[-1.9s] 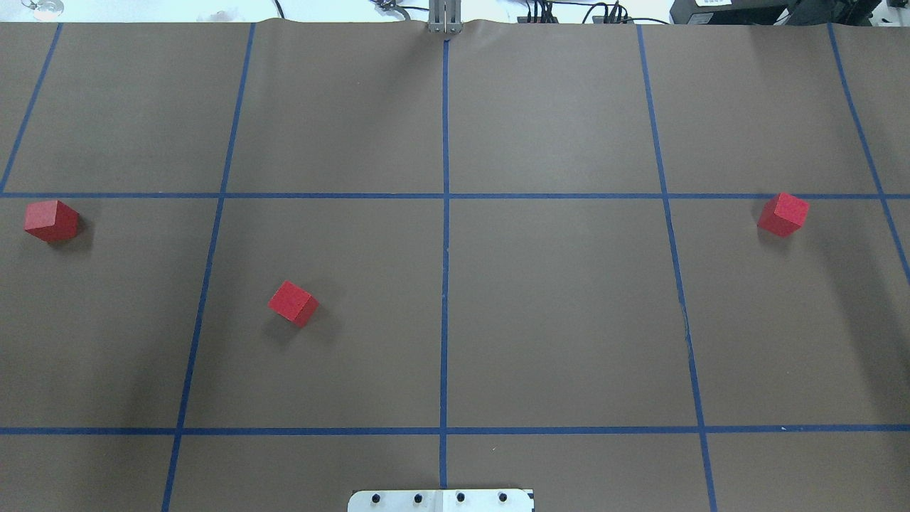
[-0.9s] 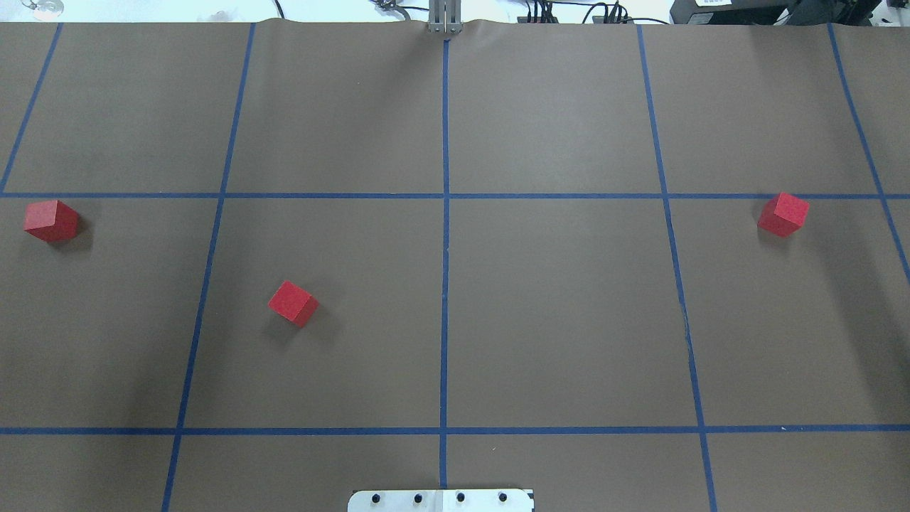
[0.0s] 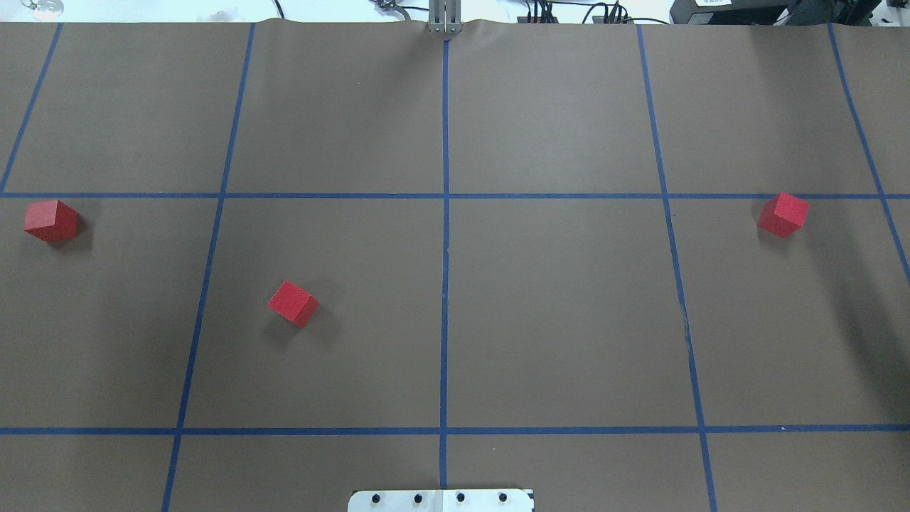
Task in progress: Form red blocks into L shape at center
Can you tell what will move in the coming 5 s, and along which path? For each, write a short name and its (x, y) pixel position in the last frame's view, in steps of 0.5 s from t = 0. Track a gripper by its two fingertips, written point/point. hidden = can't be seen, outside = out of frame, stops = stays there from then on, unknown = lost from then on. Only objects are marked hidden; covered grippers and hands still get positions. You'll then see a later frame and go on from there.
red cube: (783, 215) (783, 215) (783, 215) (783, 215) (783, 215) (783, 215) (783, 215) (755, 210) (718, 203) (679, 197) (616, 215)
robot's right gripper: outside (881, 155)/outside (807, 169)/(859, 168) (791, 197)/(837, 176) (779, 222)/(807, 189) (770, 229)/(790, 192) (774, 235)/(791, 197) (774, 230)/(787, 206) (754, 212)/(771, 196) (662, 202)/(685, 196) (582, 220)/(612, 217)

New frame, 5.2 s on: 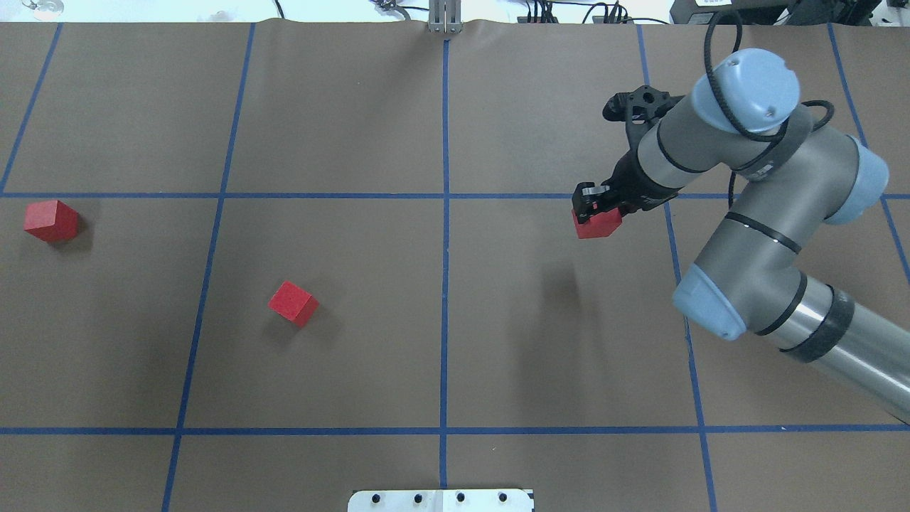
red cube: (597, 220) (497, 277) (447, 308) (444, 314) stops
robot's left gripper: outside outside outside outside outside outside outside outside outside outside/(9, 152) (134, 176)/(172, 198)
robot's right gripper: (557, 229)/(588, 228) (476, 276)/(509, 277) (431, 309)/(462, 311) (427, 314)/(459, 316) (427, 317)/(459, 318) (427, 320)/(458, 321) (425, 321)/(461, 322) (417, 319)/(467, 319) (443, 249)/(502, 250) (597, 159)/(654, 152) (785, 147)/(838, 128)

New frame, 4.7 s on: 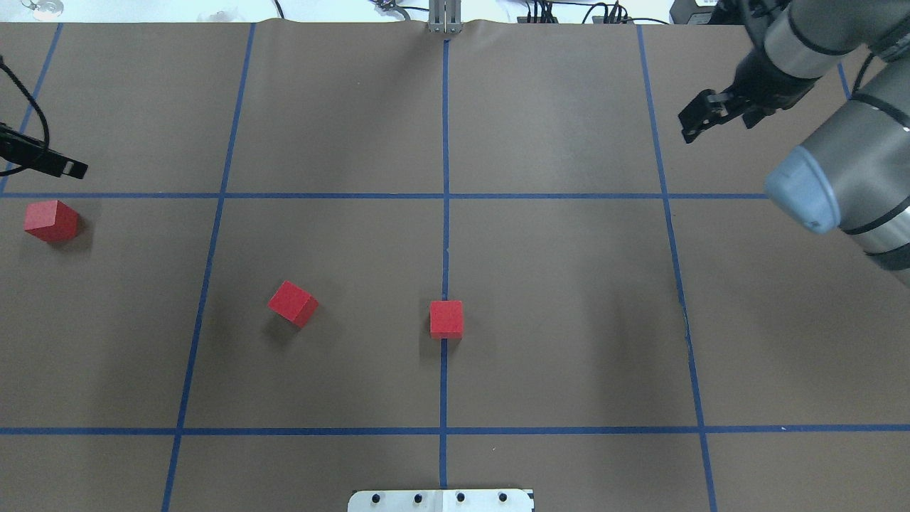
red cube: (293, 304) (293, 304) (293, 304) (293, 304) (293, 304) (293, 304) (294, 305) (294, 306) (299, 304) (309, 298) (322, 280)
robot's left gripper: (46, 150)/(86, 173) (197, 202)/(237, 223) (252, 253)/(295, 275) (258, 280)/(303, 303) (272, 289)/(316, 313) (271, 290)/(315, 315) (272, 292)/(314, 315) (281, 295)/(311, 312) (283, 295)/(313, 312) (292, 293)/(317, 308) (310, 269)/(336, 283)
robot's right gripper: (689, 142)/(744, 128) (869, 162)/outside outside stops

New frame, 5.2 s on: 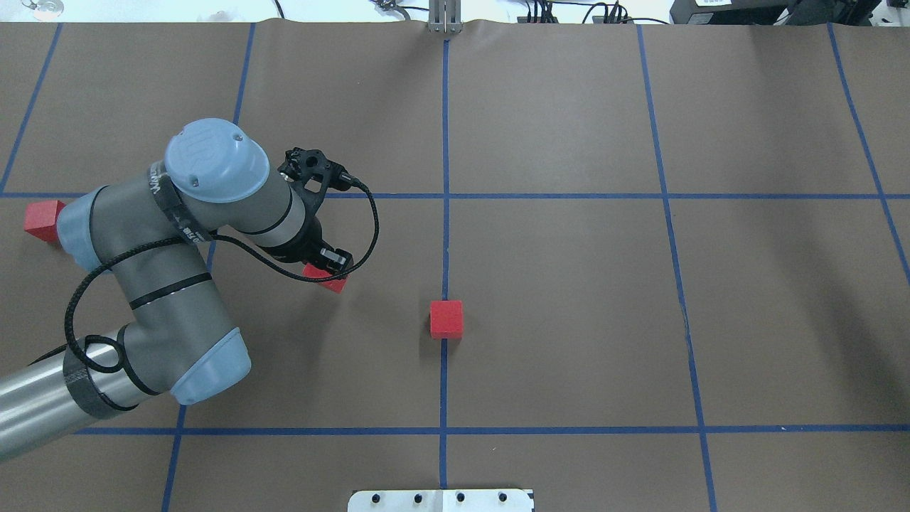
red cube: (327, 270) (399, 237) (431, 251) (445, 266) (448, 276) stops
robot's left gripper: (316, 259)/(344, 272) (384, 228)/(415, 235) (425, 242)/(456, 245) (434, 266)/(466, 266) (434, 271)/(466, 271) stops

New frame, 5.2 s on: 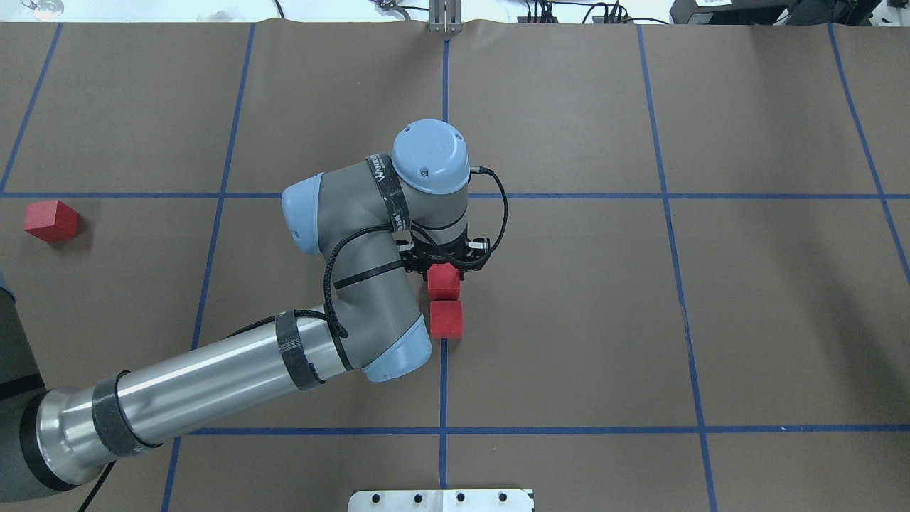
robot's left gripper: (430, 276)/(461, 275) (430, 276)/(461, 275) (430, 276)/(461, 276) (424, 276)/(465, 275) (414, 271)/(469, 271) (295, 262)/(345, 280) (135, 215)/(165, 253) (38, 190)/(40, 234) (20, 193)/(14, 238) (22, 194)/(17, 238) (30, 192)/(29, 235)

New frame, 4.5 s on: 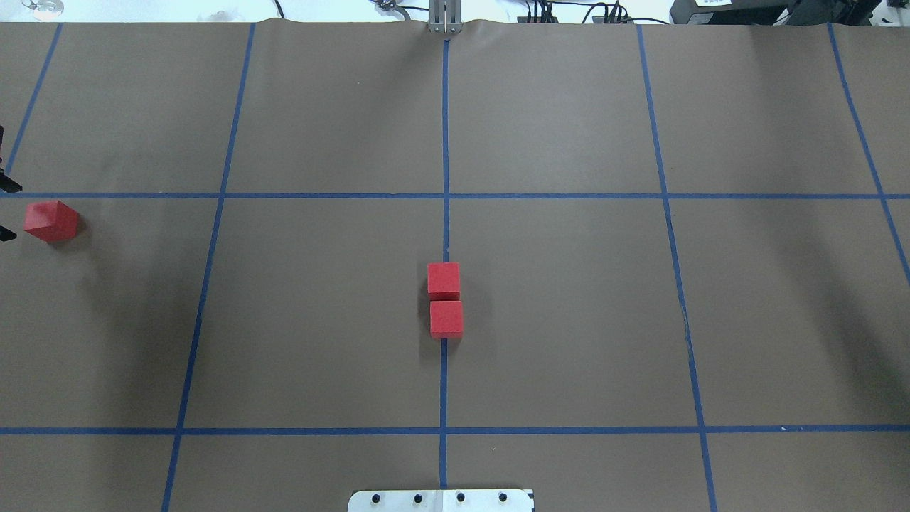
red cube: (51, 220) (51, 220) (51, 220) (52, 220) (69, 198) (86, 176) (123, 169) (207, 196) (290, 223) (364, 248) (393, 266)
robot's left gripper: (22, 194)/(16, 238) (29, 191)/(28, 235) (42, 199)/(40, 242) (42, 202)/(41, 241) (46, 204)/(46, 230) (74, 167)/(73, 195) (121, 149)/(120, 179) (215, 170)/(213, 200) (309, 207)/(307, 237) (377, 239)/(376, 269) (389, 252)/(388, 281)

